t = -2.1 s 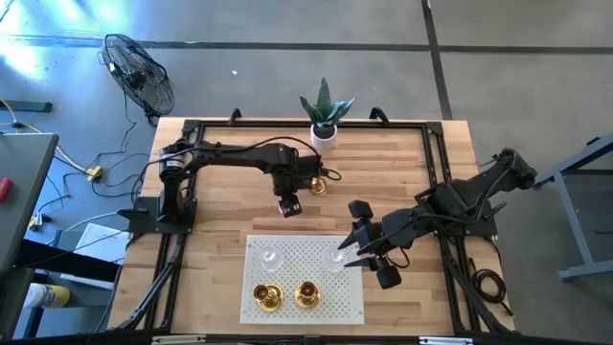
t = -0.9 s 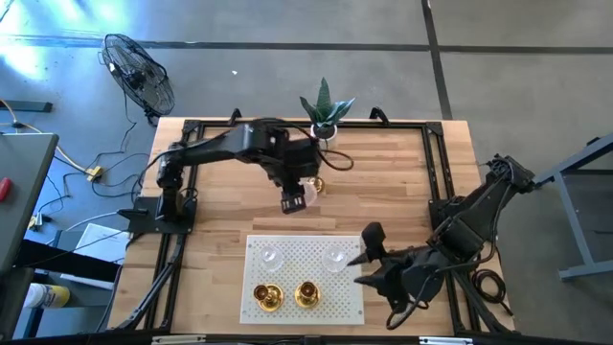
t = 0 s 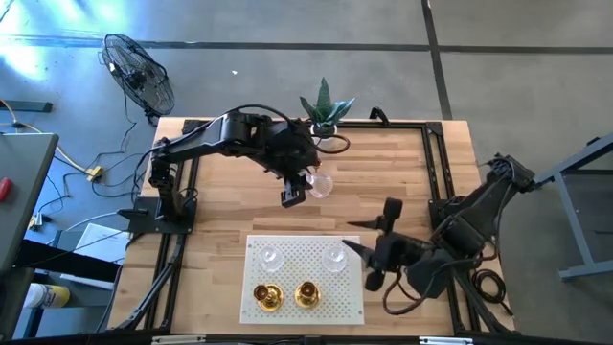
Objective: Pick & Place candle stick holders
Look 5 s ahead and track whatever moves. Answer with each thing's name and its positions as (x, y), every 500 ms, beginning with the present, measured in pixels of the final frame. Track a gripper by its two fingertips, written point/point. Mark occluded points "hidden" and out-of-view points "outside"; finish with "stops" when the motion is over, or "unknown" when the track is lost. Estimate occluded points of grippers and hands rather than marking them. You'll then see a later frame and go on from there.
clear glass candle holder: (319, 184) (316, 194) (312, 210) (307, 228) (305, 244) (305, 251) stops
robot's left gripper: (310, 175)/(311, 186) (310, 185)/(310, 197) (294, 206)/(294, 218) (297, 223)/(296, 235) (299, 234)/(298, 245) (299, 242)/(298, 253) stops
robot's right gripper: (344, 237)/(348, 222) (339, 258)/(338, 241) stops

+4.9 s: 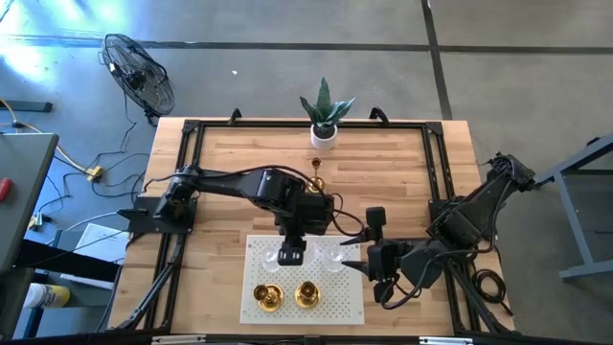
robot's left gripper: (302, 241)/(301, 253) (300, 249)/(297, 260) (301, 242)/(299, 253) (302, 242)/(300, 253) (300, 244)/(298, 255) (298, 244)/(297, 255) (299, 242)/(298, 256) (305, 240)/(302, 255) (307, 243)/(306, 258) (308, 242)/(307, 258) (316, 245)/(313, 261)

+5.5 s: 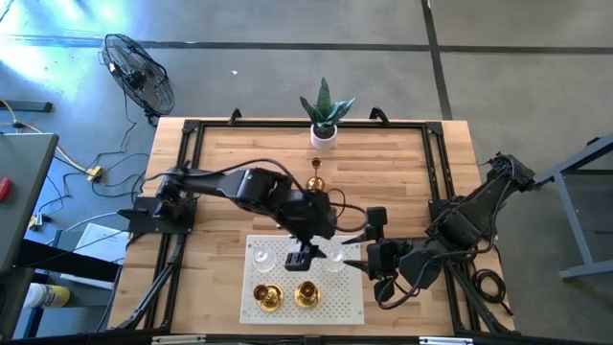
robot's left gripper: (329, 241)/(324, 258) (344, 226)/(339, 245) (315, 184)/(312, 205) (246, 151)/(247, 171) (235, 141)/(240, 159) (223, 149)/(224, 167) (220, 163)/(222, 179) (235, 196)/(233, 211) (237, 199)/(235, 213) (236, 202)/(234, 216) (238, 206)/(236, 219)
robot's right gripper: (344, 260)/(343, 244) (344, 260)/(343, 243) (342, 244)/(342, 227) (332, 175)/(335, 160) (328, 149)/(330, 137) (320, 153)/(322, 142) (321, 152)/(322, 140) (321, 158)/(321, 147) (320, 168)/(318, 156) (319, 171)/(317, 159) (318, 176)/(316, 165)

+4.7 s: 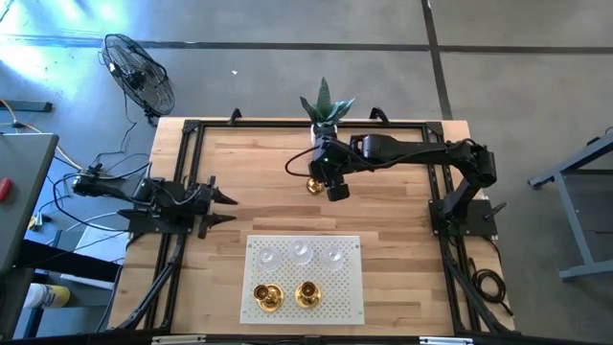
tall gold candlestick holder: (316, 177) (316, 177) (324, 172) (332, 167) (340, 162) (352, 199) (365, 235) (372, 267) (362, 278) (355, 285) (355, 286)
robot's right gripper: (318, 175)/(316, 163) (318, 174)/(317, 163) (321, 165)/(321, 164) (335, 153)/(335, 153) (358, 159)/(358, 159) (377, 169)/(378, 168) (406, 225)/(406, 225) (421, 262)/(421, 262) (391, 286)/(391, 286) (378, 267)/(378, 267) (378, 268)/(378, 267)

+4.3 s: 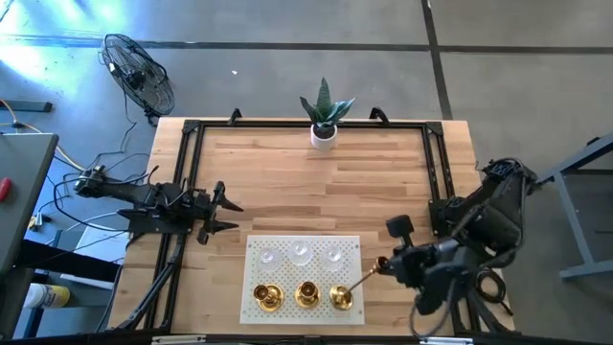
tall gold candlestick holder: (355, 285) (355, 286) (354, 286) (352, 285) (351, 285) (349, 286) (347, 287) (341, 289) (335, 290) stops
robot's left gripper: (243, 213)/(239, 227) (243, 213)/(239, 227) (243, 213)/(239, 228) (243, 214)/(239, 228) (243, 215)/(238, 229) (243, 215)/(238, 229) (243, 215)/(238, 229) (243, 215)/(238, 229) (243, 217)/(237, 231) (242, 219)/(237, 232) (239, 197)/(237, 210)
robot's right gripper: (380, 271)/(380, 270) (380, 266)/(380, 266) (376, 272)/(376, 271) (372, 273)/(372, 270) (374, 281)/(371, 273) (374, 281)/(372, 274) (373, 285)/(372, 282) (374, 281)/(373, 280) (378, 277)/(378, 277) (366, 269)/(366, 269) (359, 222)/(359, 222)

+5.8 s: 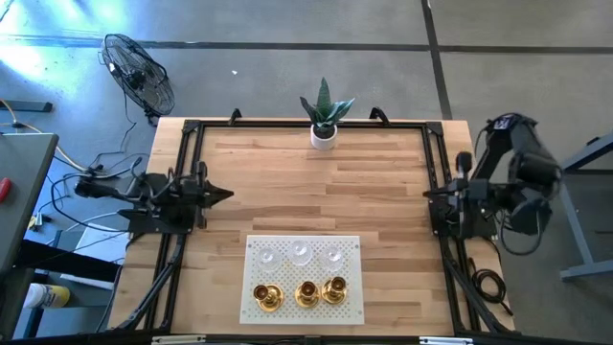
robot's left gripper: (233, 193)/(233, 193) (236, 197)/(236, 197) (236, 199)/(236, 199) (236, 202)/(236, 202) (236, 201)/(236, 201) (243, 201)/(243, 201) (243, 196)/(243, 196) (245, 200)/(245, 200) (245, 201)/(245, 201) (242, 198)/(242, 198) (241, 198)/(241, 198)
robot's right gripper: (424, 196)/(424, 196) (415, 241)/(415, 241) (392, 234)/(392, 234) (386, 226)/(386, 226) (387, 214)/(387, 214) (384, 207)/(384, 207) stops

